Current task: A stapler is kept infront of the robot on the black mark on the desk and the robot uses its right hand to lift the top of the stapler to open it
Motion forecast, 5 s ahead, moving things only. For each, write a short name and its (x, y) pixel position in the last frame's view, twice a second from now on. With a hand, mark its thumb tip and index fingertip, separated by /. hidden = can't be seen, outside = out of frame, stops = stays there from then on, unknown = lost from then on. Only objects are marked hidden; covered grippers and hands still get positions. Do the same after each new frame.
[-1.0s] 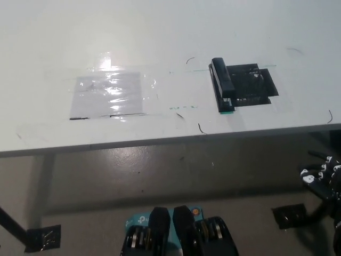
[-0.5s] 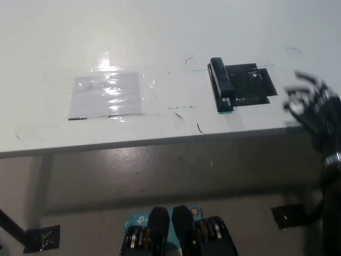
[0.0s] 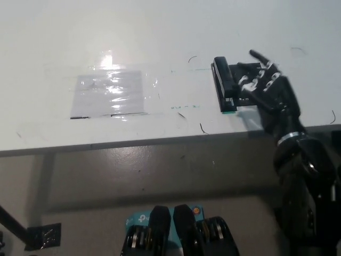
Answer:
black stapler: (223, 85) (223, 85) (223, 85) (223, 85) (223, 85) (223, 85) (223, 85) (223, 80) (222, 71) (220, 63) (219, 61)
right robot hand: (242, 81)/(251, 52) (230, 101)/(255, 99) (220, 109)/(239, 113) (231, 100)/(249, 111) (229, 91)/(247, 105) (221, 91)/(239, 104) (220, 91)/(237, 102) (215, 66)/(233, 77) (208, 28)/(230, 40) (208, 20)/(226, 25) (207, 12)/(223, 14)

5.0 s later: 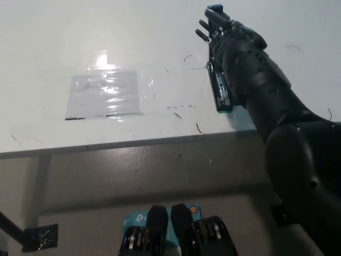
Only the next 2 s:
black stapler: (219, 61) (222, 67) (223, 82) (224, 85) (224, 85)
right robot hand: (207, 12)/(223, 14) (217, 36)/(236, 39) (235, 94)/(256, 95) (250, 108)/(273, 103) (305, 152)/(317, 143)

